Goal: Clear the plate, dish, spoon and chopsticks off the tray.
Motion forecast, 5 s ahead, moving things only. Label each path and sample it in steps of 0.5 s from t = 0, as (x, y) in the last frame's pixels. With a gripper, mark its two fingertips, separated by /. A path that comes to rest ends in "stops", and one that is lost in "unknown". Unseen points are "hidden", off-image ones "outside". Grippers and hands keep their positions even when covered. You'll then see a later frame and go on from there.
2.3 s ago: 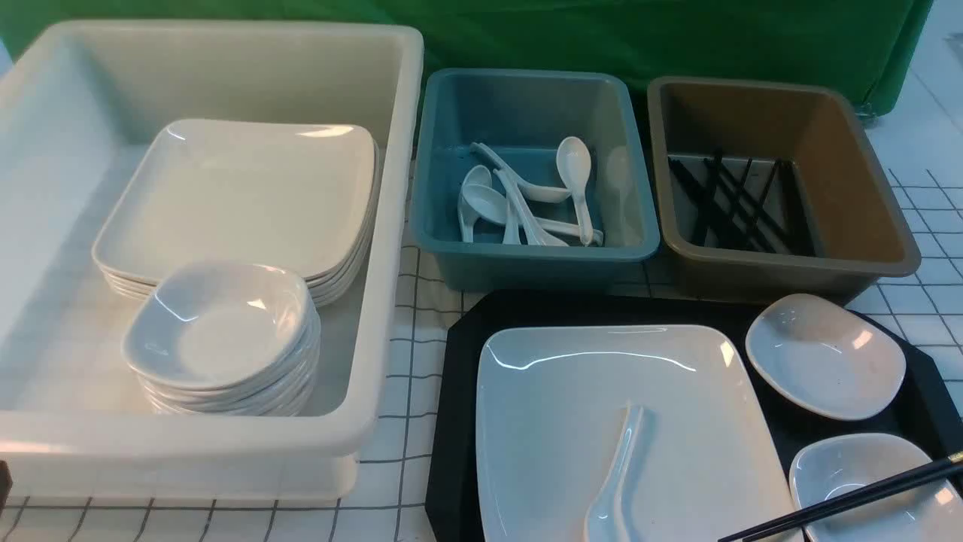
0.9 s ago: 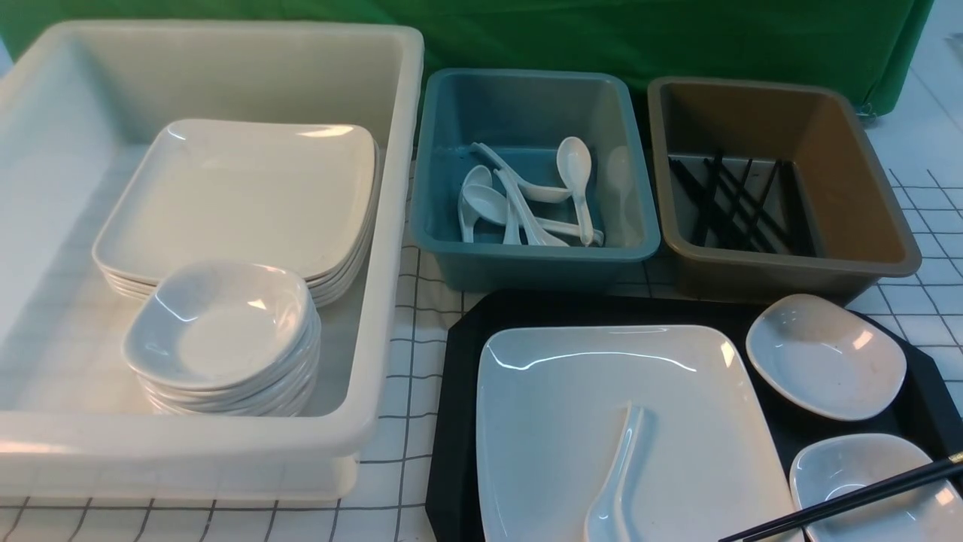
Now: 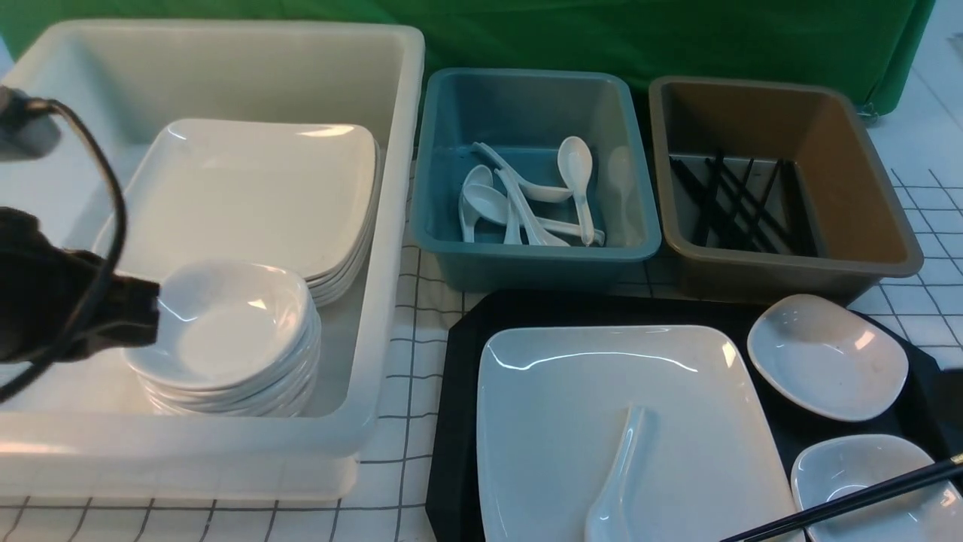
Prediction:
black chopsticks: (846, 500) (846, 500) (846, 500) (846, 502) (853, 509) (881, 520) (889, 529) (881, 500) (886, 372) (891, 244) (852, 214)
robot's left gripper: (146, 317)/(147, 317) (430, 427)/(430, 427) (459, 408)/(459, 408) (462, 400)/(462, 400) (465, 394)/(465, 394) (464, 393)/(466, 394) (476, 369)/(477, 370) (602, 389)/(603, 390) (613, 380)/(614, 381) (641, 238)/(642, 239) (686, 162)/(687, 163)
robot's right gripper: (957, 386)/(958, 386) (909, 425)/(909, 425) (904, 448)/outside (872, 481)/(954, 517) (862, 487)/(941, 527) (884, 498)/(914, 513) (886, 493)/(904, 501) (874, 485)/(891, 493) (887, 439)/(904, 446) (913, 207)/(929, 214) (858, 57)/(871, 64)

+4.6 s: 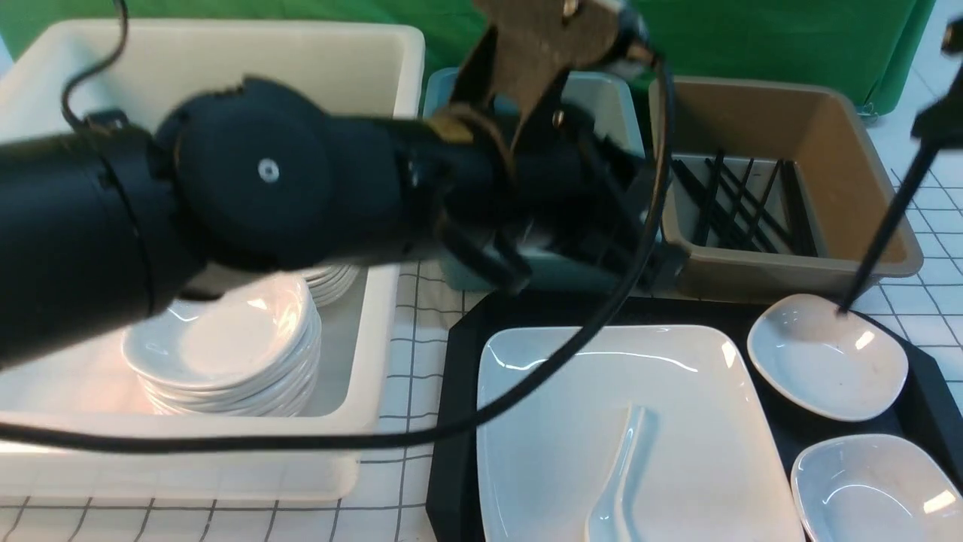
black chopsticks: (892, 218) (842, 213) (792, 208) (742, 203) stops
white soup spoon: (615, 485) (615, 485) (615, 485) (615, 485) (615, 485) (590, 498) (585, 220) (525, 148) (531, 181) (531, 181) hidden
robot's left gripper: (662, 182)/(663, 183) (681, 167)/(683, 168) (643, 253)/(644, 254) (634, 380)/(643, 384) (615, 386)/(669, 414) (642, 446)/(647, 449) (649, 128)/(653, 129) (538, 47)/(562, 51) (520, 128)/(542, 133) (636, 315)/(636, 315) (684, 461)/(684, 461)
robot's right gripper: (920, 128)/(935, 136) (838, 78)/(850, 84) (796, 135)/(830, 149) (935, 103)/(936, 104) outside outside (943, 209)/(949, 206) (808, 85)/(825, 74) (901, 345)/(937, 319) outside outside

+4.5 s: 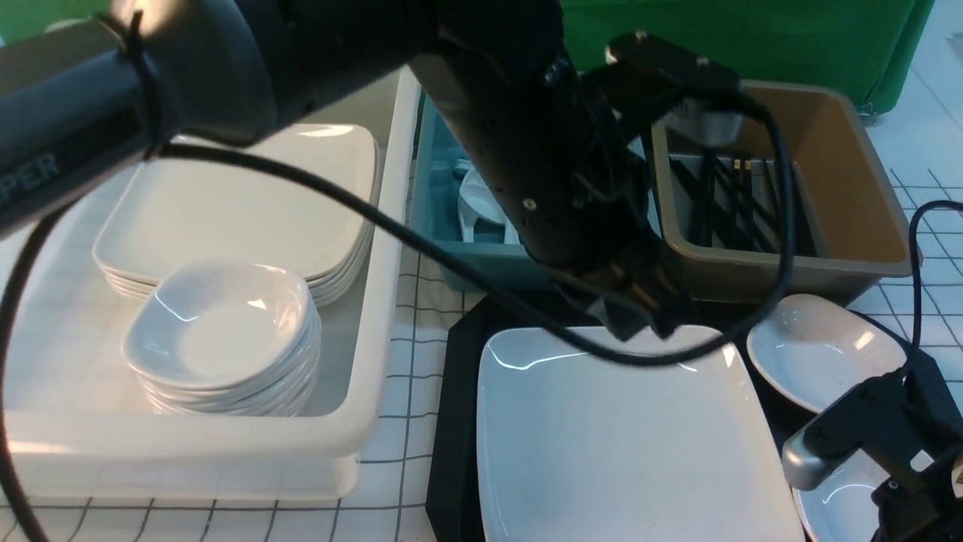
small white dish: (877, 495) (883, 493) (890, 490) (682, 382) (332, 204) (246, 221) (226, 286) (217, 316) stops
small white dish: (826, 357) (826, 357) (826, 357) (826, 357) (826, 357) (826, 357) (826, 357) (826, 357) (826, 357) (826, 357) (850, 369)
robot's left gripper: (636, 315)/(636, 315) (684, 461)/(684, 461) (732, 413)/(732, 413) (523, 144)/(524, 145) outside outside outside (370, 164)/(371, 164) (649, 301)/(651, 302) stops
robot's right gripper: outside outside outside/(855, 539) (825, 268)/(830, 264) (349, 147)/(353, 142) (192, 286)/(197, 279) (188, 324)/(242, 266) (653, 100)/(653, 99) (837, 371)/(872, 349) (784, 414)/(819, 388) (792, 412)/(807, 400)

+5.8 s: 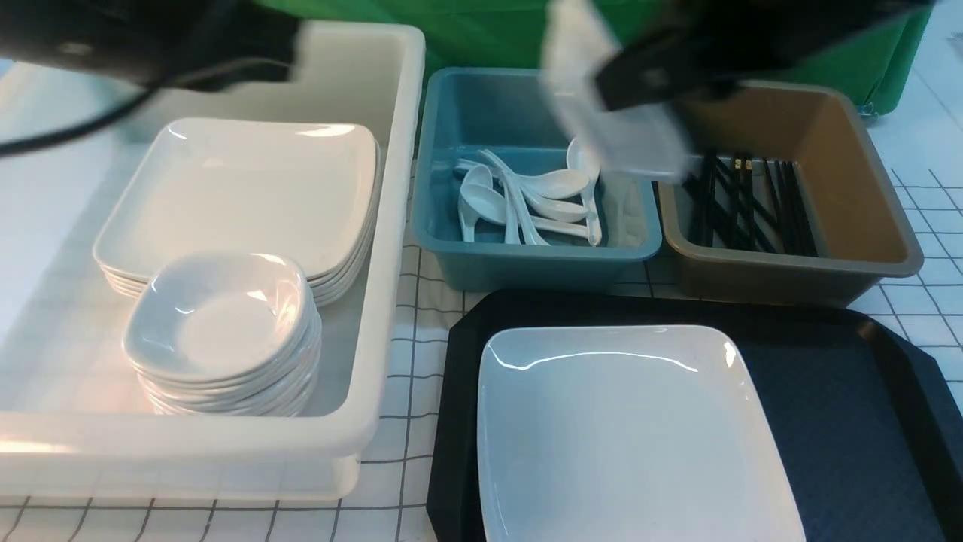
small white dish: (612, 93) (429, 194) (246, 295) (214, 312) stops
white square plate: (630, 447) (630, 447) (630, 447) (630, 447) (630, 447) (630, 447) (630, 447) (632, 441) (682, 329) (516, 133) (338, 53)
robot's left gripper: (310, 58)/(311, 58) outside outside (25, 121)/(27, 121) (264, 189)/(265, 190) (432, 313)/(433, 314) (426, 299)/(427, 299) (422, 297)/(423, 298) (405, 266)/(406, 266) (167, 93)/(169, 93) outside
robot's right gripper: (619, 96)/(623, 93) (206, 253)/(210, 248) (174, 324)/(205, 284) (452, 50)/(454, 48) (816, 278)/(829, 277) (725, 358)/(766, 364) (698, 366)/(723, 367) (722, 351)/(731, 350) (805, 229)/(808, 228) outside outside

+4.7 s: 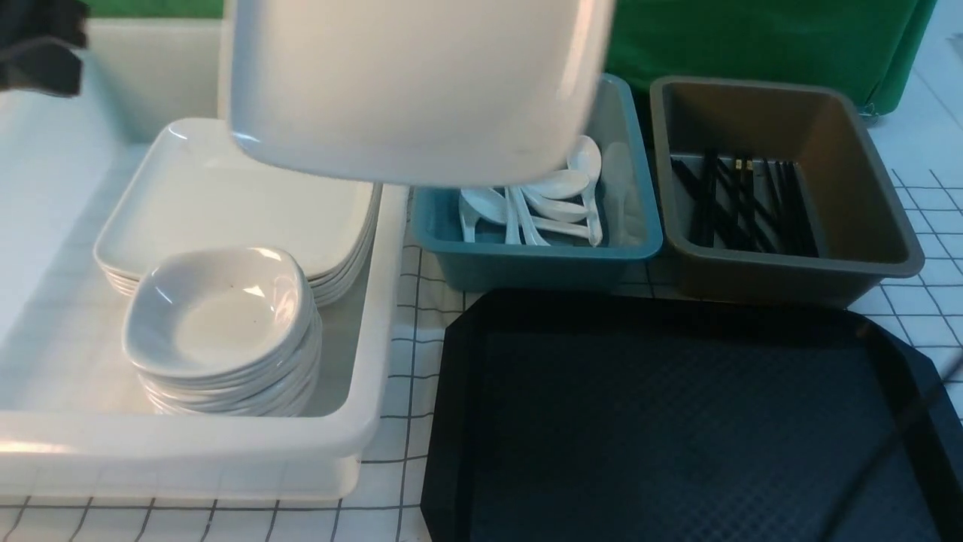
white square plate: (418, 42) (284, 61) (213, 85) (251, 127) (234, 179) (236, 199) stops
robot's left gripper: (67, 68)/(68, 68) outside outside outside outside outside (247, 174)/(248, 174) (331, 148)/(333, 149) (205, 308)/(206, 309) (134, 393)/(136, 394) (128, 388)/(130, 389)
robot's right gripper: outside outside outside (339, 16)/(347, 15) (331, 3)/outside (349, 33)/(364, 30) outside outside outside outside outside

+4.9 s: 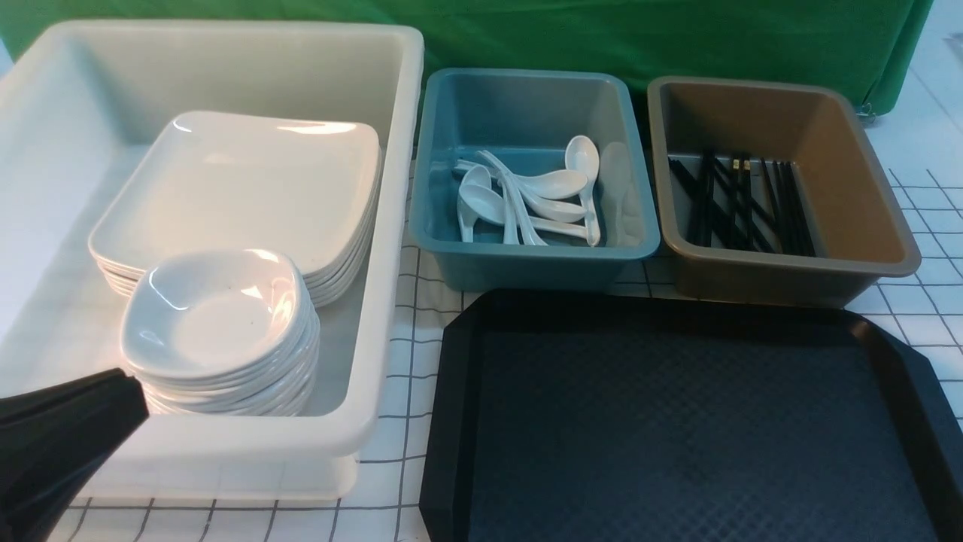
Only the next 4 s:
robot's left gripper: (131, 391)/(133, 392) (12, 373)/(15, 374) (14, 476)/(16, 476) stops

